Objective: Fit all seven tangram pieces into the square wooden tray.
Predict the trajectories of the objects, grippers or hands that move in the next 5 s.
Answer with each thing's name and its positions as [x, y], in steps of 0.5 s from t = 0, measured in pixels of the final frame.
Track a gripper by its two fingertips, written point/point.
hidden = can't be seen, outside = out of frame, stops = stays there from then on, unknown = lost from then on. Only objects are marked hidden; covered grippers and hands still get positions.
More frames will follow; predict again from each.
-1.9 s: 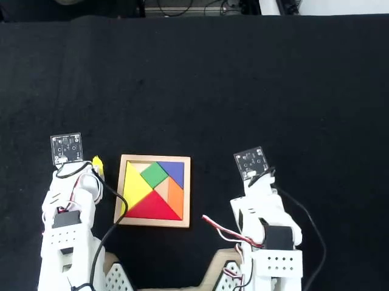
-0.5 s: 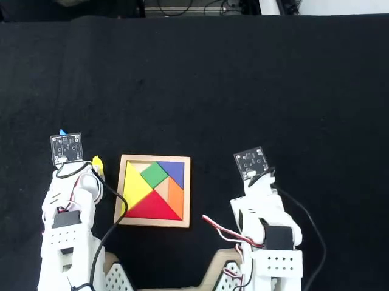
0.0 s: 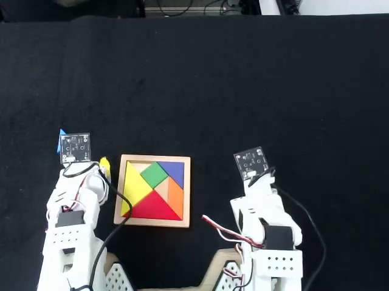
left gripper: [105, 157]/[100, 159] [75, 159]/[71, 160] [64, 155]/[63, 158] [46, 147]/[68, 150] [48, 147]/[75, 147] [51, 148]/[76, 147] [52, 148]/[76, 147] [53, 146]/[78, 146] [54, 144]/[79, 143] [55, 142]/[79, 140] [58, 142]/[77, 139]
right gripper: [244, 177]/[249, 176] [242, 177]/[246, 176] [234, 177]/[239, 176] [227, 171]/[232, 169] stops

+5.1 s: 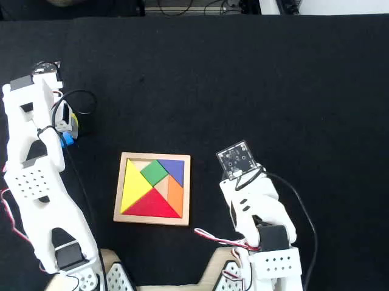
small blue triangle piece: [66, 139] [64, 141] [64, 140] [64, 140] [58, 142] [45, 147] stops
left gripper: [59, 142]/[77, 139] [56, 141]/[80, 143] [56, 139]/[78, 143] [57, 137]/[76, 143] [55, 135]/[72, 141] [49, 131]/[64, 137] outside [21, 156]/[36, 145] [34, 155]/[51, 146] [35, 153]/[54, 142] [37, 153]/[56, 142]

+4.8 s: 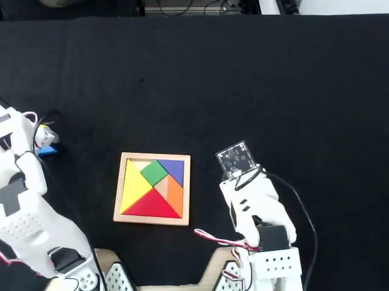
small blue triangle piece: [45, 147] [45, 147] [45, 147] [45, 147] [45, 147] [45, 147] [46, 146] [51, 145] [61, 145] [87, 150] [114, 155]
left gripper: [37, 153]/[57, 142] [36, 153]/[55, 142] [35, 152]/[53, 141] [35, 152]/[53, 141] [35, 152]/[54, 141] [36, 152]/[53, 141] [37, 151]/[51, 142] [43, 149]/[56, 142] [54, 149]/[67, 142] [78, 157]/[92, 147] [103, 164]/[118, 152]

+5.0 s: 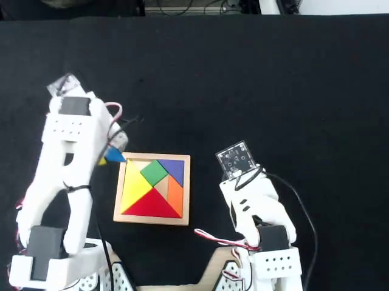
small blue triangle piece: [114, 155] [125, 158] [136, 161] [144, 162] stops
left gripper: [103, 164]/[118, 152] [114, 167]/[129, 154] [125, 169]/[139, 157] [133, 171]/[158, 139] [133, 173]/[173, 118] [118, 178]/[163, 124] [87, 179]/[137, 148] [95, 160]/[115, 156] [137, 162]/[144, 163] [145, 162]/[151, 164] [141, 160]/[147, 162]

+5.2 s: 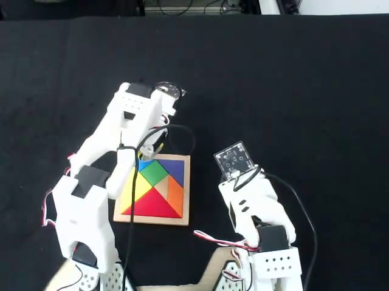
small blue triangle piece: [141, 163] [141, 163] [141, 163] [141, 163] [141, 163] [141, 163] [141, 163] [141, 163] [136, 149] [128, 139] [125, 138]
square wooden tangram tray: [153, 189] [153, 189] [153, 189] [153, 189] [153, 189] [153, 189] [153, 189] [153, 189] [150, 172] [147, 160] [146, 158]
left gripper: [139, 158]/[145, 160] [145, 163]/[151, 165] [144, 191]/[149, 194] [150, 216]/[155, 220] [162, 232]/[165, 236] [166, 235]/[169, 239] [167, 235]/[171, 239] [163, 226]/[167, 230] [161, 209]/[165, 212] [165, 189]/[169, 193] [154, 196]/[159, 199]
right gripper: [224, 170]/[229, 168] [224, 170]/[229, 168] [267, 157]/[275, 158] [291, 149]/[302, 152] [290, 149]/[300, 151] [290, 148]/[299, 151] [289, 148]/[299, 151] [288, 147]/[297, 150] stops

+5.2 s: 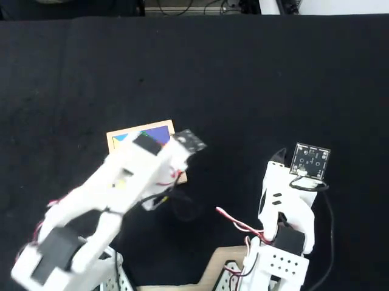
small blue triangle piece: [125, 138] [125, 138] [129, 133] [132, 129] stops
square wooden tangram tray: [146, 158] [146, 158] [146, 154] [146, 150] stops
left gripper: [146, 203]/[151, 206] [126, 202]/[131, 205] [123, 194]/[128, 196] [121, 185]/[126, 188] [88, 152]/[86, 154] [47, 111]/[37, 114] [25, 127]/[17, 130] [51, 135]/[46, 137] [72, 152]/[67, 153] [84, 174]/[79, 176] [91, 184]/[87, 186]
right gripper: [286, 147]/[295, 150] [281, 147]/[291, 149] [280, 146]/[289, 148] [278, 146]/[288, 148] [280, 136]/[291, 135] [283, 123]/[296, 120] [285, 139]/[293, 137] [277, 127]/[282, 126] [266, 153]/[271, 153] [255, 174]/[260, 174] [245, 179]/[250, 178]

